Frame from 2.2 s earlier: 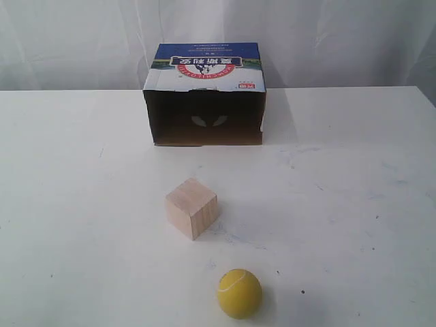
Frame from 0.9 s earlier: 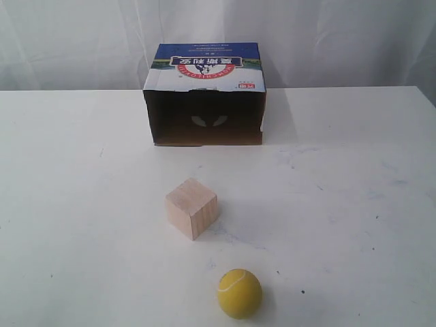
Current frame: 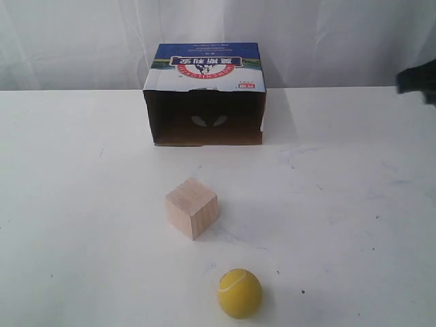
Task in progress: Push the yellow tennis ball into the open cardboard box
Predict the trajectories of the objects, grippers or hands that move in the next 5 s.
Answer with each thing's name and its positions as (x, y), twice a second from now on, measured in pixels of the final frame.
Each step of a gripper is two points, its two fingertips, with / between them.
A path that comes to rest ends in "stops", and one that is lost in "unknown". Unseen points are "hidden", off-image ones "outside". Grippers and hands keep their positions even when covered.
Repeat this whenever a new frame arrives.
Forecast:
yellow tennis ball: (240, 294) (240, 294) (240, 294) (240, 294) hidden (241, 292) (245, 286) (249, 278) (262, 267) (266, 266) (261, 264)
robot's right gripper: (415, 99)/(415, 99) (249, 241)/(249, 241) (216, 284)/(216, 284) (217, 301)/(217, 301) (220, 307)/(220, 307) (233, 297)/(233, 297) (245, 283)/(245, 283) (249, 264)/(249, 264) (248, 210)/(248, 210) (259, 265)/(259, 265) (259, 281)/(259, 281)

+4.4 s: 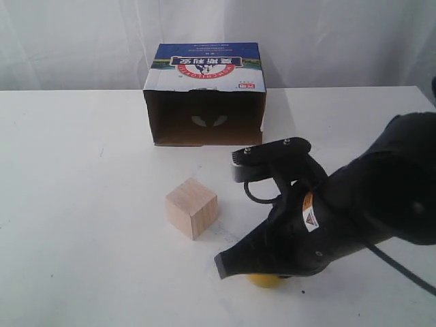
yellow tennis ball: (266, 266) (262, 264) (258, 262) (264, 247) (278, 229) (287, 206) (296, 183) (302, 175) (299, 174) (296, 172) (300, 168)
robot's right gripper: (261, 260)/(261, 260) (259, 280)/(259, 280) (258, 265)/(259, 265) (270, 234)/(270, 234) (284, 230)/(284, 230) (271, 223)/(272, 223) (293, 175)/(293, 175) (304, 160)/(304, 160) (297, 156)/(298, 156) (291, 149)/(291, 149) (305, 148)/(306, 148)

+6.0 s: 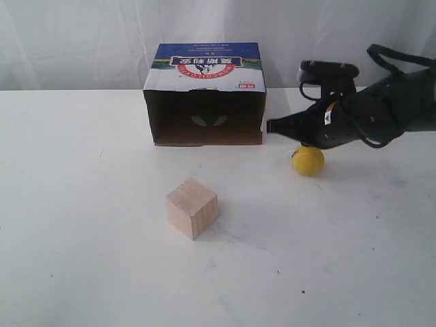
yellow tennis ball: (308, 160) (306, 155) (301, 152) (284, 159) (266, 165) (249, 169) (235, 163) (226, 165) (219, 161) (206, 134) (194, 107)
robot's right gripper: (297, 132)/(297, 132) (312, 130)/(312, 130) (310, 136)/(310, 136) (268, 129)/(268, 129) (277, 140)/(277, 140) (248, 162)/(248, 162) (218, 160)/(218, 160) (222, 144)/(222, 144) (219, 180)/(219, 180) (214, 145)/(214, 145) (214, 140)/(214, 140)

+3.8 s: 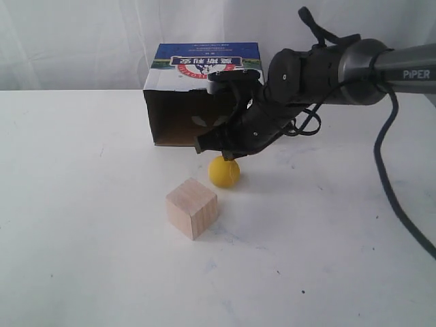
yellow tennis ball: (224, 172) (211, 145) (199, 118) (186, 91) (190, 113) (192, 125) (186, 120) (178, 110) (191, 103) (198, 94) (190, 93)
robot's right gripper: (222, 157)/(222, 157) (214, 172)/(214, 172) (214, 140)/(214, 140) (213, 128)/(213, 128) (269, 15)/(269, 15) (359, 96)/(359, 96) outside outside outside outside outside

